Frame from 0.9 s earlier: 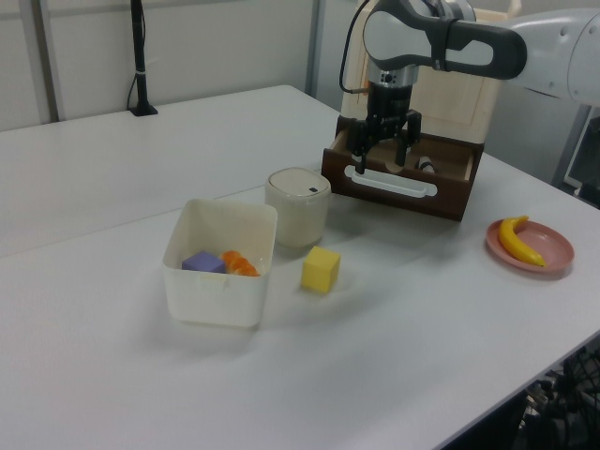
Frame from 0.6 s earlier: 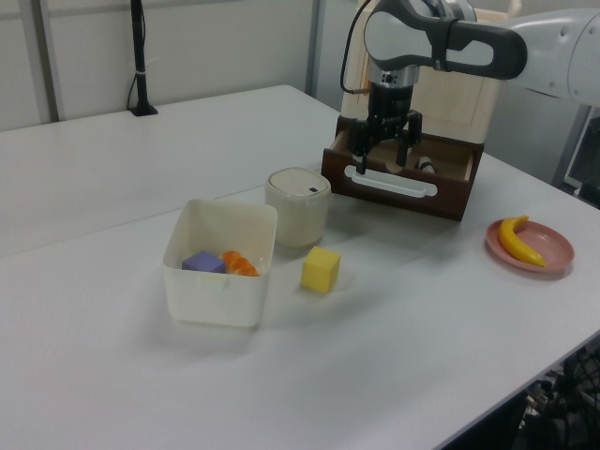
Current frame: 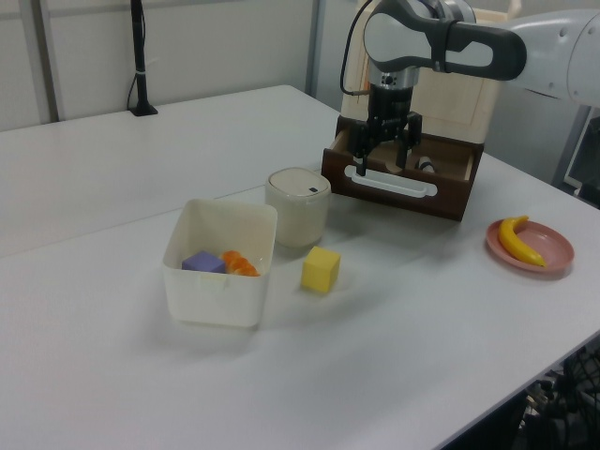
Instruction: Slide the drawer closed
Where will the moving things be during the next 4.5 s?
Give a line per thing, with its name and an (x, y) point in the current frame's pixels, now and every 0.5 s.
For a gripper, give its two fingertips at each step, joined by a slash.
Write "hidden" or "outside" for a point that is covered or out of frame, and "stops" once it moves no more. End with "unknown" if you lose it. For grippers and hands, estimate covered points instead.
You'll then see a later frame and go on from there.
brown drawer with white handle: (401, 171) (401, 171) (401, 171) (401, 171) (402, 169) (406, 161) (413, 146) stops
gripper: (399, 167)/(362, 174) (391, 174)/(369, 178) (378, 183)/(374, 183) (363, 202)/(359, 201) (384, 198)/(381, 197) (393, 191)/(390, 190) (413, 176)/(410, 175) (414, 174)/(411, 173) (399, 180)/(392, 180) (388, 179)/(370, 182)

